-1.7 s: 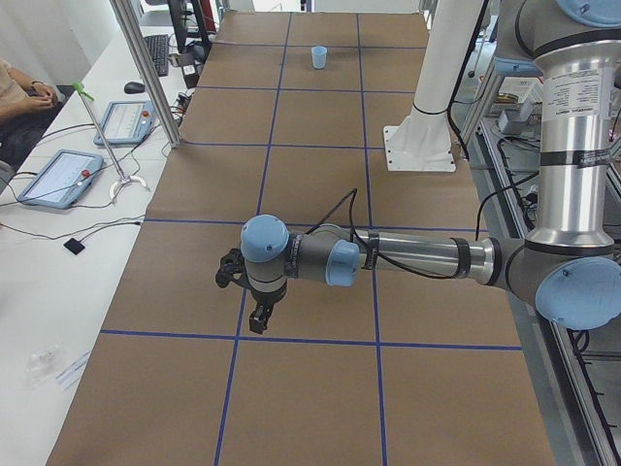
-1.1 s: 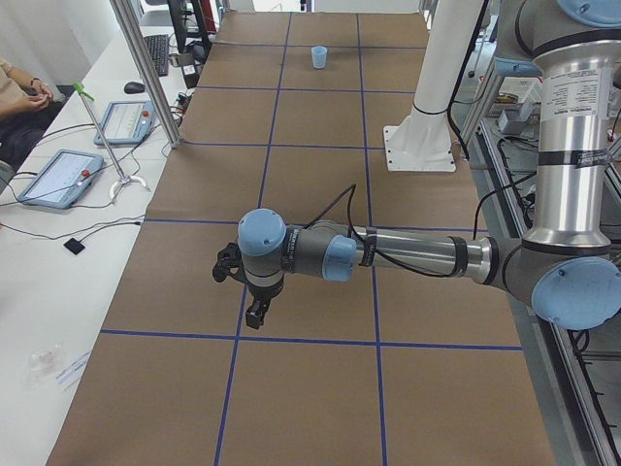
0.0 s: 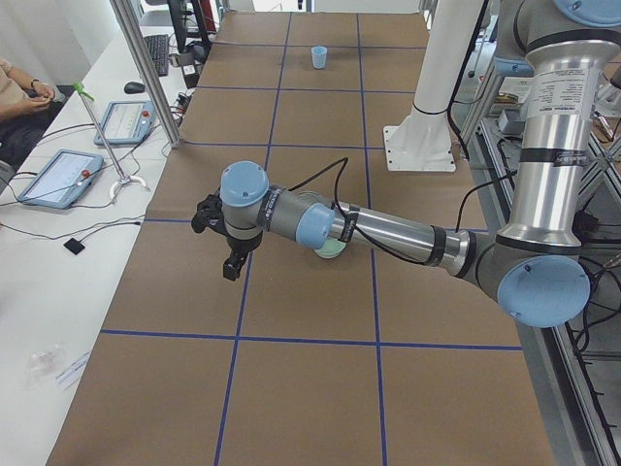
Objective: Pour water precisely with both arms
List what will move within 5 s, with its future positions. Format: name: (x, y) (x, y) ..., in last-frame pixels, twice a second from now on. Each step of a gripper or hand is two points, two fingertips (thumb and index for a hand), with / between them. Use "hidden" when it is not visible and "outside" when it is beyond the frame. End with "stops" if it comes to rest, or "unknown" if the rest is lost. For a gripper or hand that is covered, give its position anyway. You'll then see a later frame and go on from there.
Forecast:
pale green bowl: (328, 242) (328, 242) (328, 242) (328, 242) (328, 242) (325, 239) (318, 216) (309, 183) (299, 151) (296, 137) (296, 136)
robot's left gripper: (236, 272)/(252, 243) (263, 247)/(273, 219) (298, 253)/(303, 229) (318, 262)/(323, 239) (323, 263)/(327, 241) (320, 259)/(321, 250) (326, 238)/(326, 237) (323, 204)/(323, 204) (303, 162)/(303, 161) (297, 141)/(297, 141) (297, 146)/(297, 146)

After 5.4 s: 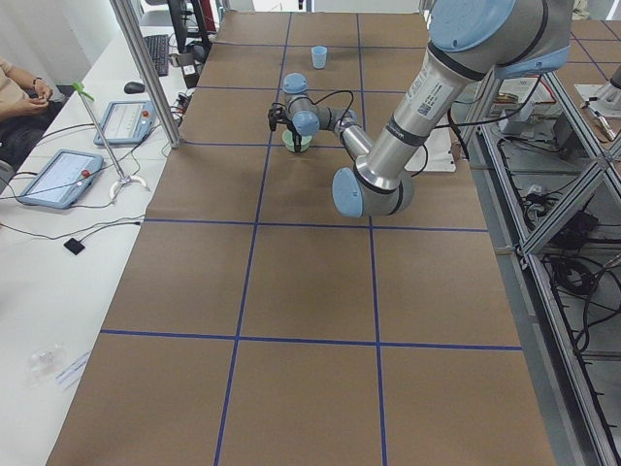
robot's left gripper: (297, 151)/(297, 146) (287, 147)/(288, 129) (271, 165)/(277, 146) (241, 222)/(256, 201) (227, 276)/(246, 250) (226, 281)/(246, 255) stops
robot's right gripper: (302, 11)/(301, 3) (301, 11)/(301, 2) (300, 8)/(301, 1) (304, 9)/(307, 2) (308, 23)/(315, 14) (315, 41)/(324, 30) (320, 51)/(331, 41) (321, 59)/(332, 50) (320, 63)/(331, 53) (316, 67)/(327, 57) (314, 64)/(325, 54)

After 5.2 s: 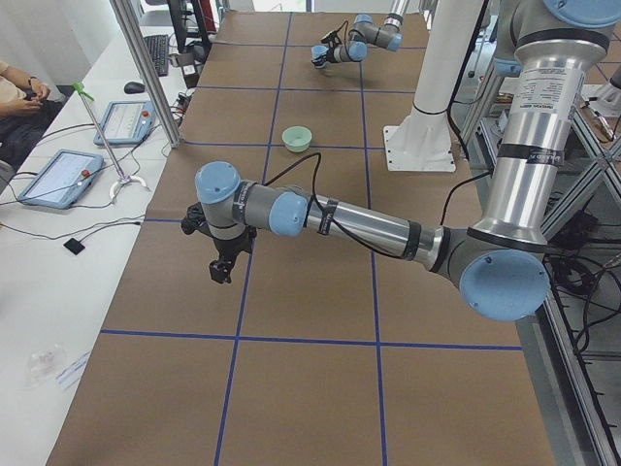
light blue cup: (319, 56) (314, 50) (306, 53) (297, 57) (294, 66) (300, 78) (306, 90) (309, 100) (307, 104) (305, 107) (304, 111)
robot's left gripper: (228, 281)/(247, 254) (231, 287)/(250, 259) (235, 312)/(252, 281) (237, 330)/(251, 296) stops
robot's right gripper: (314, 63)/(324, 54) (310, 57)/(319, 50) (302, 58)/(311, 51) (294, 66)/(301, 58) (287, 73)/(289, 63) (291, 84)/(289, 74) (310, 103)/(302, 94) (315, 115)/(304, 106) (314, 121)/(303, 112) stops

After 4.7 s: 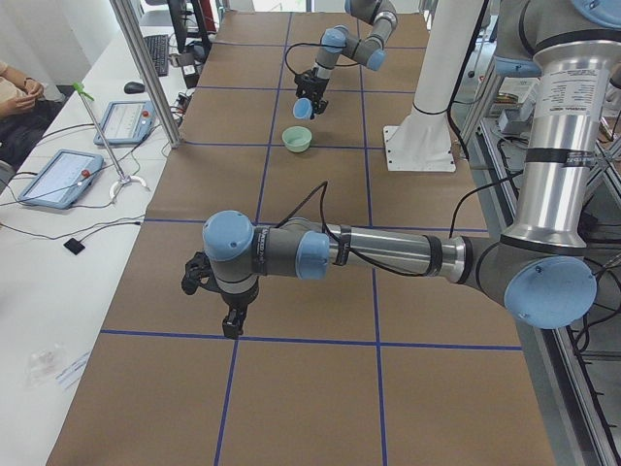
light blue cup: (304, 109) (303, 113) (303, 116) (303, 118) (303, 118) (303, 118) (300, 116) (293, 112) (287, 108) (280, 98) (272, 77)
robot's left gripper: (238, 332)/(251, 297) (238, 332)/(251, 297) (238, 332)/(251, 297) (238, 332)/(251, 297) (238, 331)/(251, 296) (238, 330)/(251, 296) (238, 330)/(251, 295) (237, 329)/(251, 295) (236, 327)/(249, 293) (232, 314)/(243, 280) (228, 284)/(235, 252)
robot's right gripper: (312, 121)/(301, 111) (314, 125)/(303, 116) (316, 126)/(304, 118) (314, 129)/(303, 120) (315, 128)/(303, 119) (315, 127)/(303, 118) (315, 125)/(303, 116) (309, 126)/(298, 117) (297, 123)/(287, 114) (280, 111)/(275, 103) (266, 86)/(265, 78)

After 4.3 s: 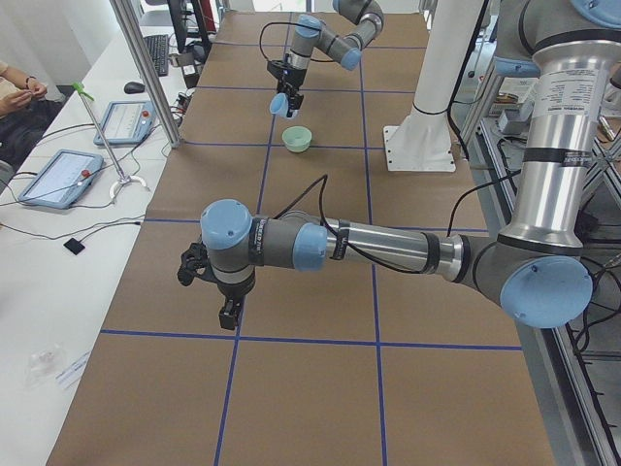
light blue cup: (282, 105) (275, 84) (268, 64) (264, 48) (273, 51) (282, 53) (290, 56) (292, 59) stops
robot's left gripper: (234, 322)/(246, 287) (229, 296)/(237, 263) (234, 257)/(240, 228) (251, 221)/(254, 195) (265, 198)/(266, 175) (271, 191)/(272, 169) (272, 190)/(272, 168) (272, 190)/(272, 168) (272, 190)/(272, 168) (272, 189)/(272, 168) (276, 183)/(277, 163)
robot's right gripper: (287, 117)/(279, 109) (270, 95)/(268, 87) (260, 70)/(262, 62) (261, 54)/(266, 46) (272, 48)/(279, 40) (280, 55)/(288, 48) (287, 65)/(294, 58) (289, 69)/(298, 60) (288, 65)/(298, 55) (285, 48)/(295, 38) (278, 39)/(288, 28)

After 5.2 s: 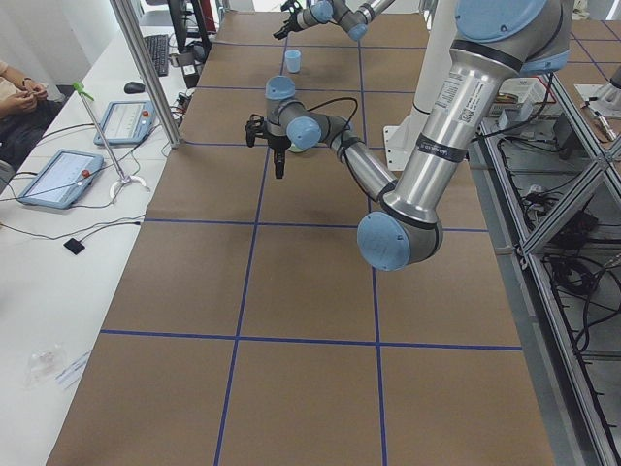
pale green bowl: (297, 139) (297, 139) (297, 139) (297, 139) (297, 139) (296, 136) (295, 132) (294, 162) (292, 199) (292, 228) (295, 245)
hand on the right: (34, 92)/(38, 98) (33, 92)/(37, 98) (32, 92)/(36, 99) (33, 93)/(37, 99) (35, 95)/(40, 100) (37, 96)/(41, 101) (38, 96)/(42, 103) (40, 97)/(44, 103) (41, 99)/(47, 104) stops
robot's left gripper: (280, 178)/(280, 158) (290, 161)/(290, 143) (293, 152)/(292, 136) (294, 155)/(294, 141) (297, 153)/(297, 148) (299, 147)/(299, 147) (295, 141)/(295, 141) (287, 158)/(287, 157) (282, 197)/(282, 196) (287, 244)/(287, 243) (294, 266)/(294, 266)
robot's right gripper: (275, 37)/(285, 25) (273, 25)/(279, 12) (278, 9)/outside (286, 4)/outside (288, 4)/outside (288, 4)/outside (288, 4)/outside (289, 5)/outside (290, 7)/outside (293, 11)/(293, 3) (293, 13)/(293, 4)

